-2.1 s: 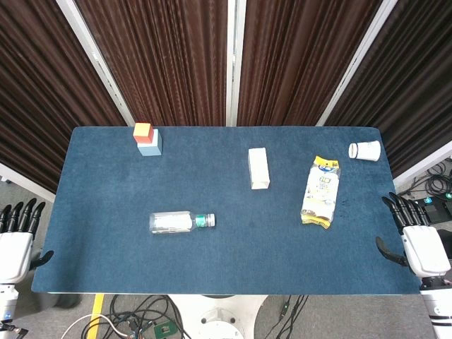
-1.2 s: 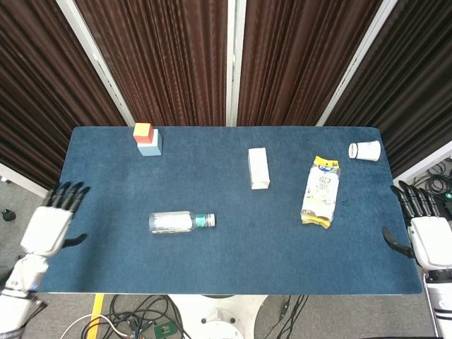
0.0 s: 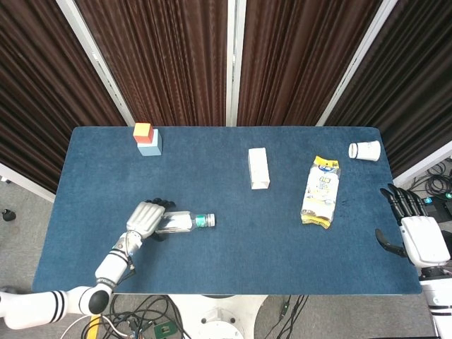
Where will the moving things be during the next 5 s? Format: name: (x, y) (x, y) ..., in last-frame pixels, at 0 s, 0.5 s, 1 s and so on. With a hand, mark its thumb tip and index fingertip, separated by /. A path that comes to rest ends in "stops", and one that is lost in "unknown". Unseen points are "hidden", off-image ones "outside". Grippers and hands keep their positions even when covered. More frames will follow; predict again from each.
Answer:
clear plastic bottle: (179, 222) (180, 221) (190, 223) (206, 226) (212, 224) stops
white bottle cap: (211, 220) (212, 217) (223, 215) (243, 219) (249, 217) stops
left robot hand: (163, 239)/(175, 205) (171, 237)/(177, 209) (183, 236)/(186, 211) (199, 240)/(204, 213) (206, 238)/(210, 212) stops
right robot hand: (376, 230)/(381, 189) (374, 230)/(378, 189) (346, 231)/(344, 188) (291, 238)/(279, 194) (263, 246)/(246, 204) (260, 249)/(242, 207) (260, 250)/(242, 207) (262, 250)/(243, 208) stops

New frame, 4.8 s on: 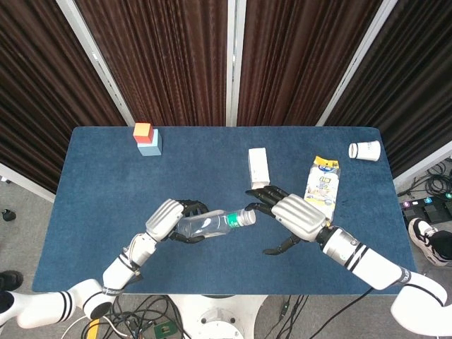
clear plastic bottle: (210, 223) (210, 223) (210, 223) (210, 223) (210, 223) (210, 222) (210, 222) (211, 222) (209, 222) (197, 220) (178, 220)
white bottle cap: (249, 217) (249, 216) (249, 216) (249, 216) (249, 217) (249, 215) (249, 215) (250, 214) (250, 212) (266, 212) (271, 224)
left robot hand: (204, 237)/(208, 211) (205, 236)/(208, 210) (204, 237)/(208, 210) (204, 236)/(208, 210) (204, 236)/(208, 210) (203, 236)/(208, 210) (205, 237)/(208, 210) (205, 237)/(208, 210) (203, 236)/(206, 209) (186, 232)/(192, 208) (167, 232)/(179, 201)
right robot hand: (264, 251)/(245, 209) (265, 248)/(248, 206) (264, 250)/(246, 207) (266, 247)/(248, 205) (263, 248)/(246, 206) (263, 244)/(245, 202) (261, 225)/(244, 199) (255, 223)/(242, 202) (254, 220)/(244, 202) (270, 220)/(261, 204) (276, 231)/(267, 216)

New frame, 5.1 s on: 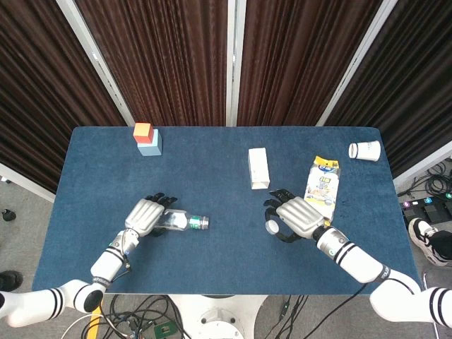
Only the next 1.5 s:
white bottle cap: (272, 227) (261, 230) (242, 242) (237, 242)
left robot hand: (163, 232)/(177, 199) (143, 220)/(149, 183) (100, 220)/(98, 181) (65, 225)/(56, 186)
right robot hand: (276, 234)/(267, 219) (267, 236)/(255, 222) (301, 225)/(287, 195) (346, 220)/(341, 184)

